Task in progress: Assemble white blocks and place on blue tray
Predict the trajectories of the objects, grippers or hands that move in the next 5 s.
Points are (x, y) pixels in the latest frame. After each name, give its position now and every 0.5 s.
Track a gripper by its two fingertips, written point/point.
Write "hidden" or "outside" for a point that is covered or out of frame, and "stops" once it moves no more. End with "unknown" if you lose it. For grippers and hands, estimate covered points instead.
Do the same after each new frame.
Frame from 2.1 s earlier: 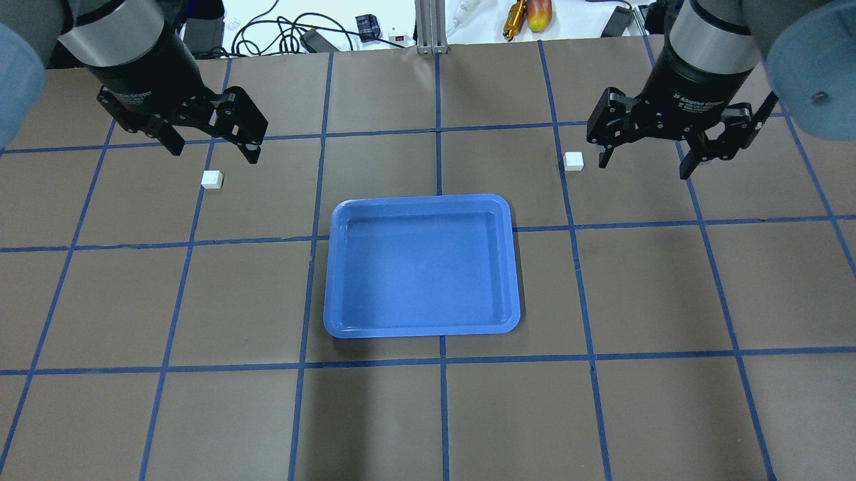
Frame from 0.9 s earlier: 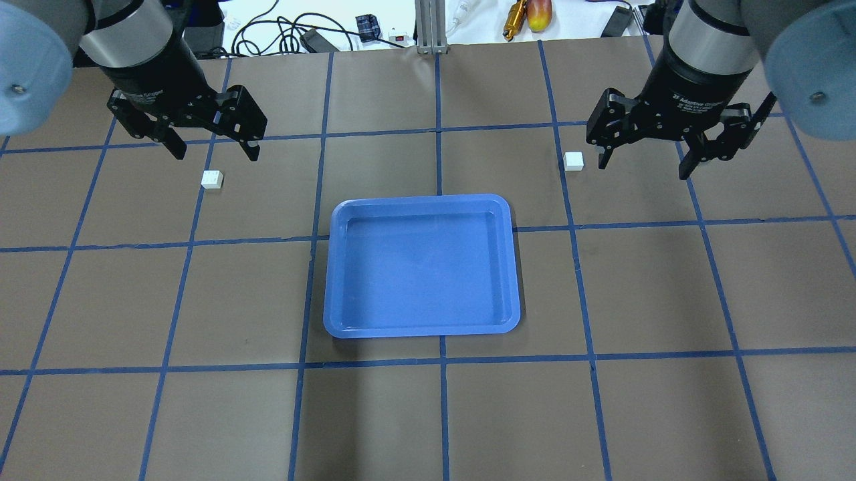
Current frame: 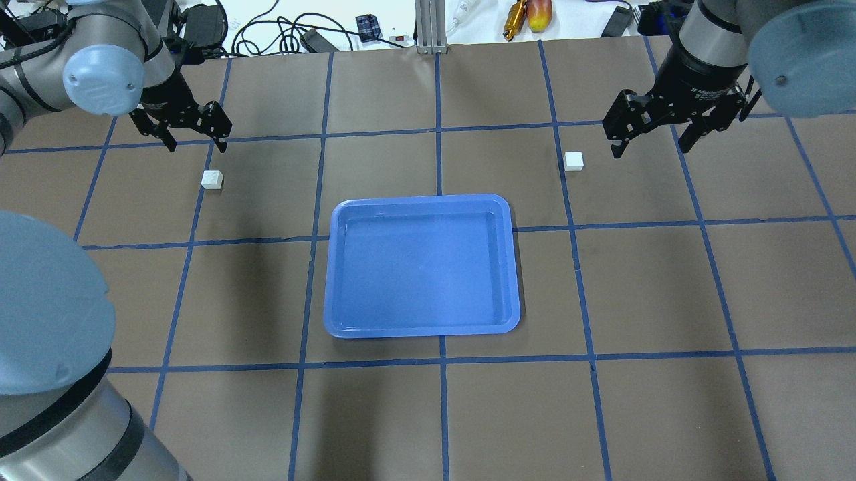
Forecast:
white block: (211, 179) (211, 179) (211, 179) (211, 179) (211, 179) (211, 178) (224, 177) (272, 182) (325, 207) (385, 230) (403, 248)
robot's left gripper: (177, 148)/(223, 149) (186, 161)/(228, 163) (194, 173)/(233, 174) (199, 178)/(230, 179) (201, 180)/(225, 182) (202, 180)/(218, 181) (209, 178)/(226, 178) (267, 186)/(286, 186) (330, 214)/(349, 214) (378, 233)/(397, 231) (393, 253)/(411, 251)
robot's right gripper: (617, 154)/(678, 149) (643, 168)/(689, 146) (661, 166)/(690, 141) (661, 163)/(669, 128) (649, 168)/(648, 131) (642, 178)/(640, 142) (638, 173)/(636, 138) (631, 168)/(624, 131) (616, 175)/(608, 140) (601, 175)/(594, 140) (586, 179)/(578, 144)

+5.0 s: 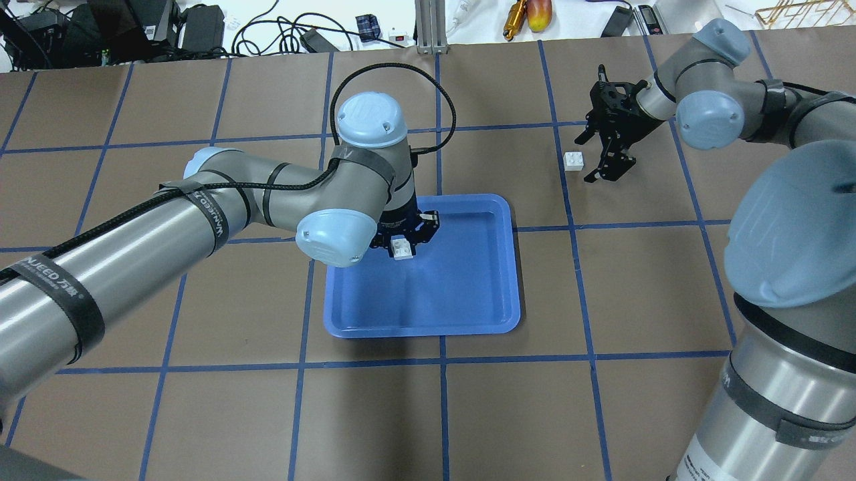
white block: (403, 247) (405, 256) (408, 265) stops
white block: (572, 162) (572, 162) (572, 162) (572, 162) (575, 165) (579, 164) (573, 178) (547, 206) (505, 230) (465, 238) (447, 245)
robot's left gripper: (393, 251)/(411, 249) (397, 264)/(414, 261) (401, 271)/(419, 269) (396, 271)/(428, 267) (368, 237)/(404, 230) (354, 229)/(387, 219) (373, 245)/(377, 244) (381, 257)/(382, 257) (388, 262)/(388, 262) stops
robot's right gripper: (588, 179)/(579, 144) (580, 180)/(571, 146) (581, 180)/(573, 149) (580, 180)/(574, 151) (578, 175)/(575, 160) (586, 167)/(584, 153) (584, 175)/(582, 159) (548, 221)/(548, 203) (509, 243)/(508, 225) (468, 247)/(467, 229) (447, 254)/(447, 237)

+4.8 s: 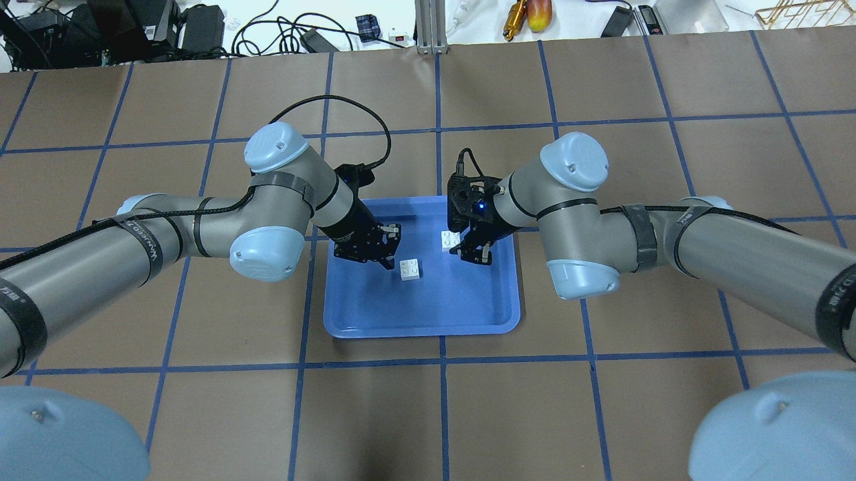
white block: (451, 240) (439, 252) (433, 261) (429, 267) stops
robot's left gripper: (392, 265)/(392, 265) (392, 267)/(393, 267) (392, 269)/(393, 269) (393, 269)/(393, 269) (393, 269)/(393, 269) (394, 269)/(394, 269) (394, 269)/(394, 269) (395, 269)/(395, 269) (397, 270)/(397, 269) (396, 266)/(396, 266) (377, 242)/(377, 242)
robot's right gripper: (454, 251)/(453, 233) (442, 262)/(441, 244) (436, 273)/(436, 255) (434, 278)/(434, 260) (430, 281)/(430, 263) (429, 283)/(430, 263) (434, 284)/(442, 243) (468, 263)/(487, 226) (543, 192)/(575, 165) (587, 147)/(644, 138) (610, 133)/(679, 134)

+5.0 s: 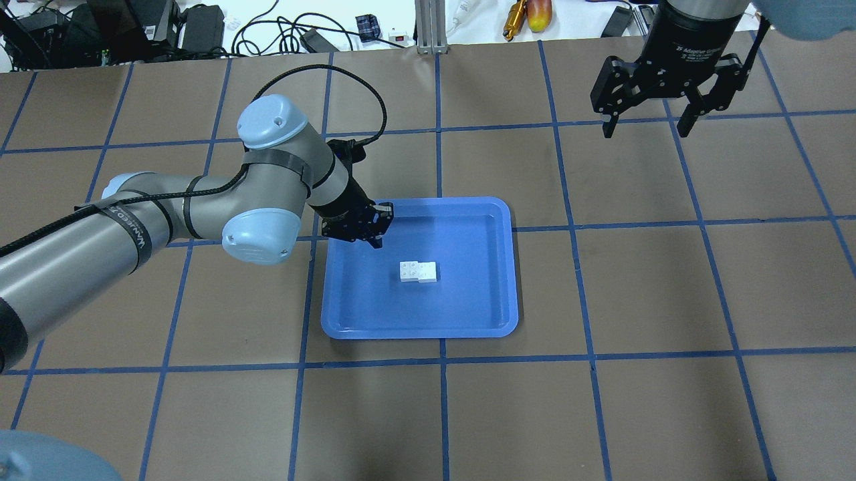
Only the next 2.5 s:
robot's left gripper: (378, 244)/(379, 244) (337, 222)/(338, 222) (291, 207)/(296, 207) (236, 188)/(281, 191) (184, 167)/(251, 168) (177, 157)/(246, 158)

